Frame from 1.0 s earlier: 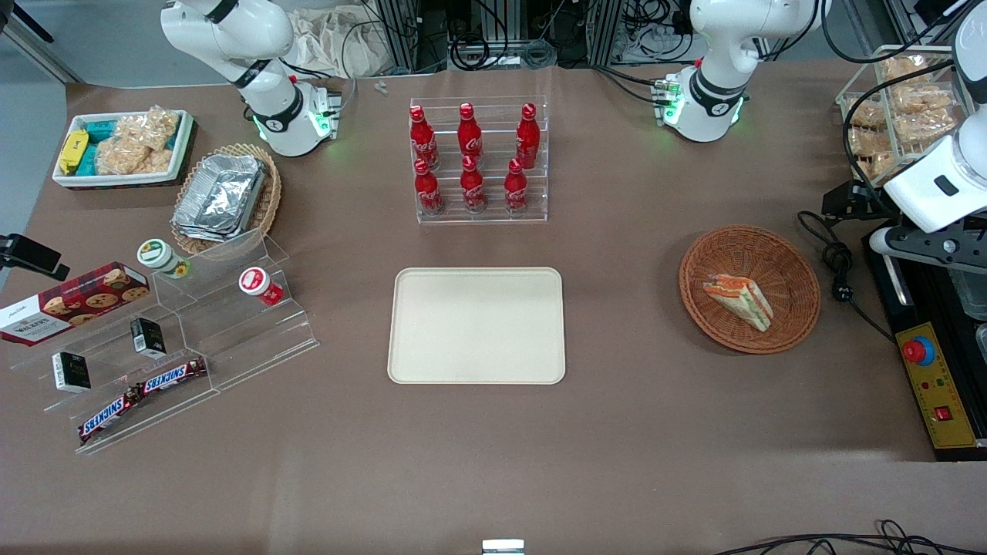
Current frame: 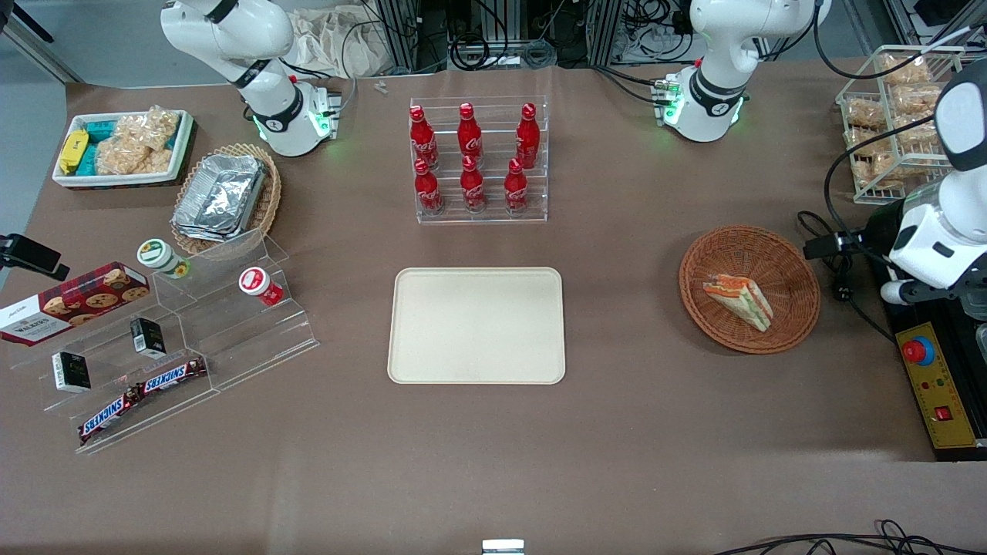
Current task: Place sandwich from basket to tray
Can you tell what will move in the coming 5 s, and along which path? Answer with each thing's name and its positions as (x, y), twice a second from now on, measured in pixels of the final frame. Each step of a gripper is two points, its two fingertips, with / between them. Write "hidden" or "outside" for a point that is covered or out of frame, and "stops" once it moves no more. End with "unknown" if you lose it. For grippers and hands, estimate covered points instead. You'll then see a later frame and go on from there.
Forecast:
wrapped triangular sandwich: (740, 298) (740, 298) (740, 298) (740, 298) (740, 298) (713, 296) (655, 292) (601, 291) (567, 311) (533, 331) (533, 333)
gripper: (807, 259)/(857, 250) (789, 291)/(823, 261) (757, 312)/(777, 276) (748, 314)/(765, 278) (739, 311)/(752, 278) (747, 308)/(752, 294) (737, 286)/(743, 278) (583, 271)/(593, 270) (507, 298)/(516, 298) (521, 319)/(528, 319) (520, 329)/(551, 322)

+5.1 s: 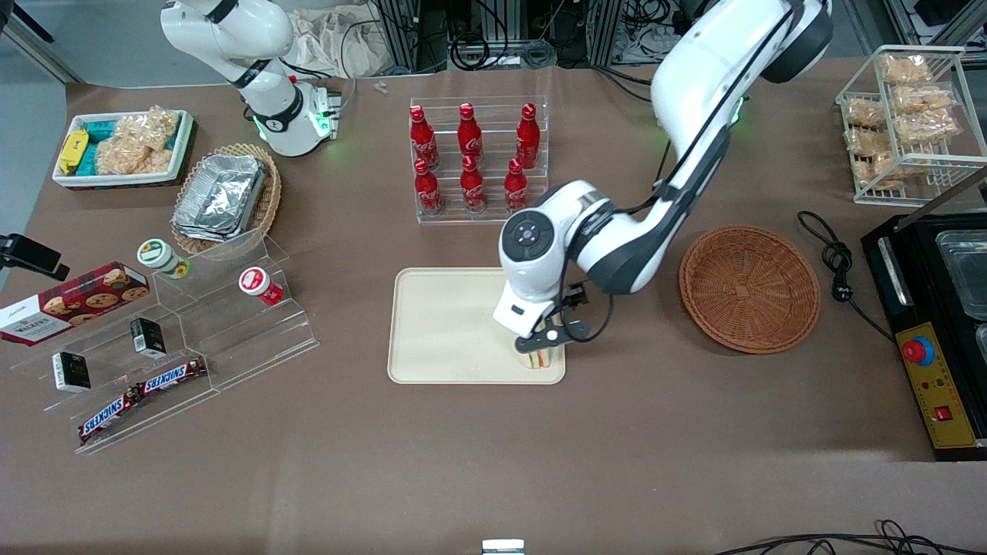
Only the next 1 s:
gripper: (527, 327)/(568, 316) (599, 316)/(651, 310) (716, 272)/(774, 280)

